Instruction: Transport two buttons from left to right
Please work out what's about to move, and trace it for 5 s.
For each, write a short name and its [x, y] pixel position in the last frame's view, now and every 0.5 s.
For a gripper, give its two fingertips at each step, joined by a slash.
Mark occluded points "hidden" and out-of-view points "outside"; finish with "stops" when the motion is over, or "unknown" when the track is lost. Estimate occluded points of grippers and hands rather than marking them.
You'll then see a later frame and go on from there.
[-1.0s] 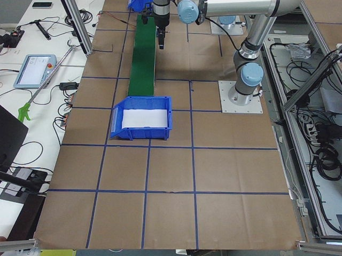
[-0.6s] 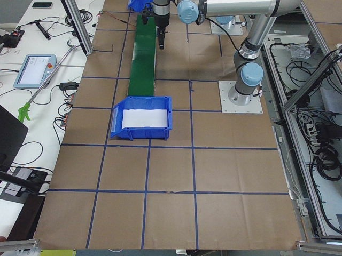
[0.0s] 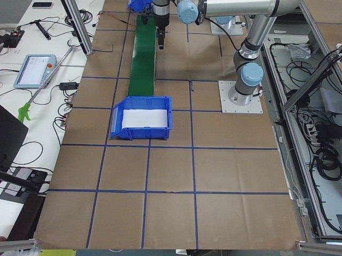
robot's right gripper: outside outside [146, 0]/outside outside outside outside outside outside outside outside outside

